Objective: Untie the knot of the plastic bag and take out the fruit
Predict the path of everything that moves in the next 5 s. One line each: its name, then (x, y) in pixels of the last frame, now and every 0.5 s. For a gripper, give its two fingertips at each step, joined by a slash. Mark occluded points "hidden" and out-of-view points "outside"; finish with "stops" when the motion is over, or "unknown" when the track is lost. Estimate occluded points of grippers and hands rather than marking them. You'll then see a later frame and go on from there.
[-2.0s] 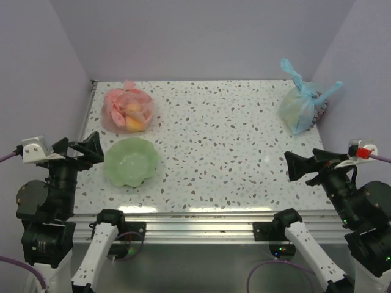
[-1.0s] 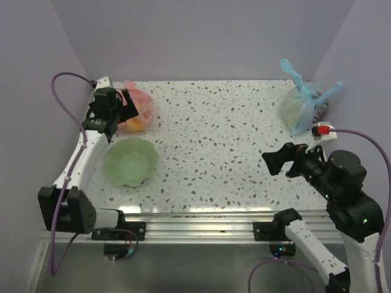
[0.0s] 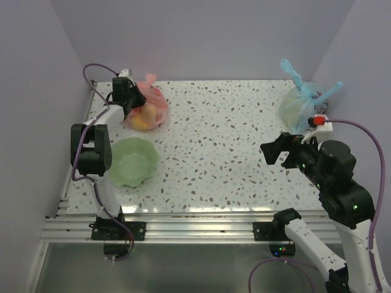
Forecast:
pink plastic bag: (145, 106) (196, 118) (212, 148) (214, 154) (213, 155) (214, 156) (215, 159) (215, 159) (216, 158) (222, 144) (216, 148)
yellow bell pepper: (140, 123) (190, 132) (204, 169) (206, 167) (206, 154) (206, 159) (202, 162) (202, 162) (204, 161) (217, 159) (222, 163)
orange-red peach: (148, 110) (195, 124) hidden hidden hidden hidden hidden hidden hidden hidden (219, 133)
small yellow-orange fruit: hidden hidden hidden hidden (210, 178) (210, 179) (210, 181) (210, 182) (212, 182) (232, 166) (236, 164)
robot's left gripper: (146, 100)/(146, 99) (194, 110)/(194, 110) (214, 161)/(225, 166) (198, 155)/(217, 162) (180, 142)/(199, 147) (185, 146)/(204, 152) (205, 150)/(224, 157) (211, 147)/(229, 149) (219, 144)/(219, 144) (191, 119)/(191, 119) (186, 136)/(186, 136)
robot's right gripper: (262, 144)/(284, 143) (266, 151)/(288, 150) (263, 161)/(285, 160) (241, 162)/(259, 163) (215, 152)/(234, 154) (231, 161)/(231, 161) (229, 164)/(229, 164) (226, 165)/(226, 165) (228, 165)/(228, 165) (267, 143)/(267, 143) (245, 139)/(261, 138)

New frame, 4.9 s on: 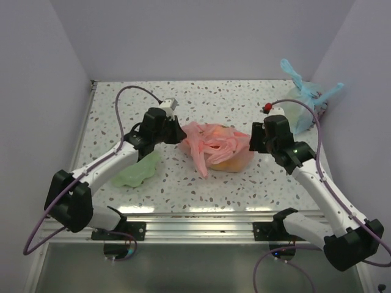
pink plastic bag: (216, 147) (214, 150) (215, 152) (221, 149) (222, 148) (222, 150) (223, 150) (224, 149) (217, 143) (216, 147) (217, 147)
yellow bell pepper: (222, 164) (223, 162) (220, 163) (219, 164) (218, 164) (218, 165) (218, 165) (218, 165) (211, 163) stops
orange-red peach: (220, 132) (216, 135) (218, 136) (221, 139) (221, 140) (222, 141) (223, 142) (221, 141) hidden hidden hidden
robot's left gripper: (186, 135)/(186, 135) (188, 139)/(188, 139) (178, 147)/(178, 147) (181, 140)/(181, 140) (174, 131)/(193, 138) (199, 129)/(217, 139) (205, 131)/(222, 144) (192, 132)/(209, 141) (163, 126)/(171, 128) (180, 142)/(180, 142) (181, 142)/(181, 142)
robot's right gripper: (250, 142)/(262, 142) (225, 136)/(246, 131) (260, 139)/(269, 139) (269, 112)/(269, 112) (256, 112)/(256, 112) (254, 115)/(254, 115) (254, 117)/(254, 117) (258, 117)/(258, 117) (265, 122)/(265, 122) (263, 126)/(266, 126) (243, 98)/(264, 98)

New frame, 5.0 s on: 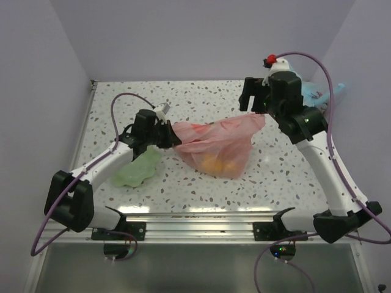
pink plastic bag: (218, 146) (216, 148) (213, 156) (213, 150) (213, 147) (214, 150) (213, 153) (215, 154) (216, 150) (216, 148) (214, 154)
orange-red peach: hidden hidden (225, 142) (223, 144) (223, 145) (220, 146) (219, 147) (220, 144) (222, 138) (219, 135) (222, 141)
small yellow-orange fruit: (230, 167) (230, 167) hidden (223, 172) (223, 172) hidden hidden hidden hidden hidden hidden
robot's left gripper: (181, 142)/(181, 142) (183, 140)/(183, 140) (188, 134)/(188, 134) (175, 128)/(191, 126) (162, 118)/(181, 122) (197, 127)/(213, 134) (198, 156)/(210, 163) (197, 173)/(208, 182) (192, 175)/(204, 185) (197, 170)/(210, 179) (190, 169)/(203, 175)
robot's right gripper: (240, 99)/(261, 98) (216, 140)/(230, 137) (230, 181)/(233, 181) (220, 161)/(234, 158) (215, 146)/(229, 139) (220, 162)/(228, 158) (222, 155)/(232, 151) (219, 142)/(233, 138) (219, 124)/(235, 123) (223, 142)/(238, 140) (242, 173)/(246, 173)

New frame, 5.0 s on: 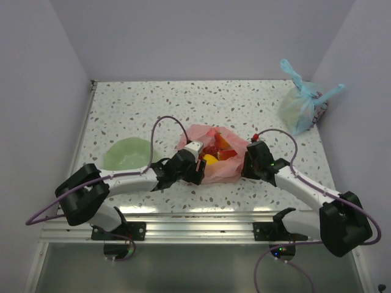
robot's left gripper: (190, 169)/(203, 175) (187, 163)/(203, 168) (192, 143)/(210, 151) (206, 143)/(223, 154) (210, 146)/(225, 157) (213, 148)/(226, 158) (208, 150)/(223, 159) (201, 155)/(217, 159) (203, 158)/(221, 160) (207, 154)/(212, 155) (200, 157)/(212, 159)
robot's right gripper: (242, 173)/(246, 173) (240, 169)/(248, 170) (239, 155)/(256, 158) (235, 156)/(252, 162) (247, 174)/(247, 174) stops

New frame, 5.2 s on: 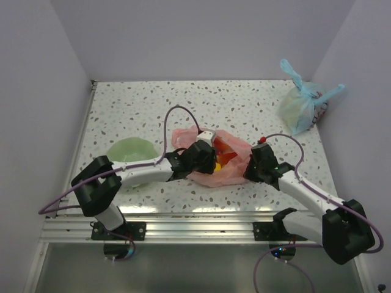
yellow bell pepper: (213, 166) (218, 169) hidden hidden hidden (189, 151) (155, 142) (141, 164) (140, 163) (139, 162) (137, 161)
robot's left gripper: (206, 164)/(215, 167) (206, 168)/(224, 173) (205, 174)/(223, 179) (197, 159)/(214, 161) (197, 155)/(214, 160) (191, 149)/(207, 157) (137, 138)/(156, 134) (131, 163)/(149, 156) (130, 151)/(149, 146) (172, 140)/(191, 145) (204, 158)/(221, 168)
robot's right gripper: (244, 175)/(244, 175) (244, 176)/(244, 176) (240, 176)/(240, 176) (236, 175)/(236, 175) (237, 172)/(237, 172) (239, 166)/(239, 166) (242, 167)/(242, 167) (242, 167)/(242, 167) (244, 168)/(244, 168) (247, 181)/(248, 182) (234, 153)/(253, 159)

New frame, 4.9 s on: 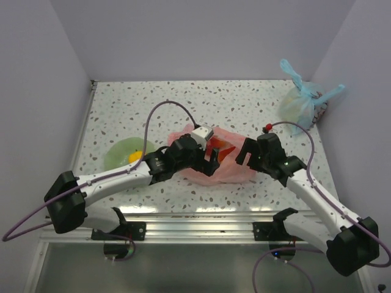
orange-red peach: (218, 145) hidden hidden hidden (221, 144) (217, 141) (216, 140) (214, 140) hidden hidden (211, 139)
red grape bunch: (206, 152) hidden hidden hidden hidden hidden hidden hidden hidden (200, 146) (200, 146)
robot's left gripper: (201, 154)/(219, 164) (209, 162)/(226, 173) (210, 163)/(227, 174) (211, 164)/(226, 172) (219, 173)/(220, 173) (210, 184)/(212, 186) (217, 186)/(218, 187) (208, 169)/(209, 169) (207, 163)/(214, 165) (214, 162)/(222, 165) (212, 176)/(216, 177)
robot's right gripper: (237, 159)/(255, 165) (229, 159)/(247, 165) (235, 171)/(235, 171) (232, 173)/(232, 173) (229, 171)/(229, 171) (228, 166)/(228, 166) (232, 177)/(232, 177) (222, 169)/(222, 169) (225, 168)/(225, 168) stops

